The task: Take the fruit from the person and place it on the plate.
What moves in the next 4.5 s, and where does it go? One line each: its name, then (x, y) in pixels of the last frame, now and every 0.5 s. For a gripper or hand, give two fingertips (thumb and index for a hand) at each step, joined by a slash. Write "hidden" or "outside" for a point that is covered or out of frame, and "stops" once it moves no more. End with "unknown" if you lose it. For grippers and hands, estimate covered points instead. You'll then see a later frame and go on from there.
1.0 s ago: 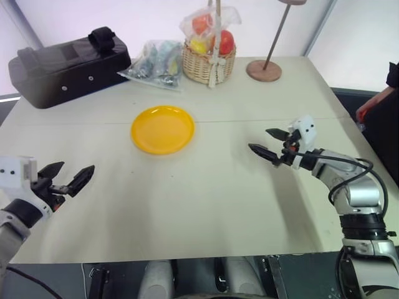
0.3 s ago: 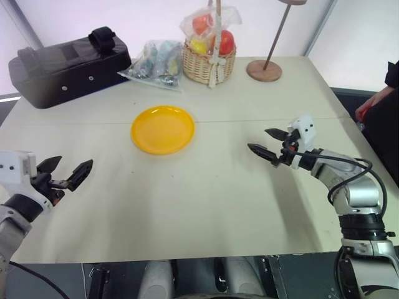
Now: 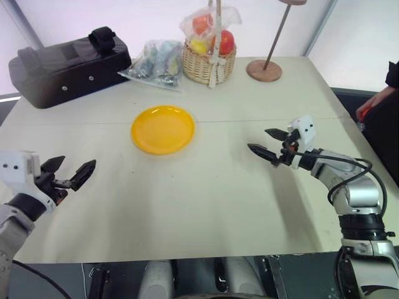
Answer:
orange fruit: (366, 114) (365, 113) (266, 81) (185, 81) (148, 85) (146, 84) (144, 85) (137, 87) (153, 122) (155, 131)
left gripper: (65, 156)/(96, 159) (65, 154)/(96, 157) (70, 153)/(99, 157) (68, 145)/(98, 149) (67, 136)/(97, 142) (100, 104)/(128, 115) (127, 82)/(153, 93) (129, 80)/(159, 88) (146, 114)/(170, 123) (152, 114)/(172, 123)
right gripper: (264, 130)/(247, 145) (263, 130)/(246, 144) (262, 130)/(245, 144) (259, 129)/(243, 145) (254, 129)/(241, 148) (250, 124)/(238, 145) (249, 120)/(236, 141) (248, 119)/(234, 141) (246, 120)/(232, 141) (246, 122)/(231, 143)
person's hand: (360, 118)/(357, 116) (369, 109)/(355, 118) (269, 69)/(244, 76) (185, 65)/(175, 75) (143, 67)/(148, 75) (140, 66)/(147, 74) (138, 67)/(145, 73) (137, 64)/(141, 75) (339, 110)/(340, 116) (365, 116)/(367, 121)

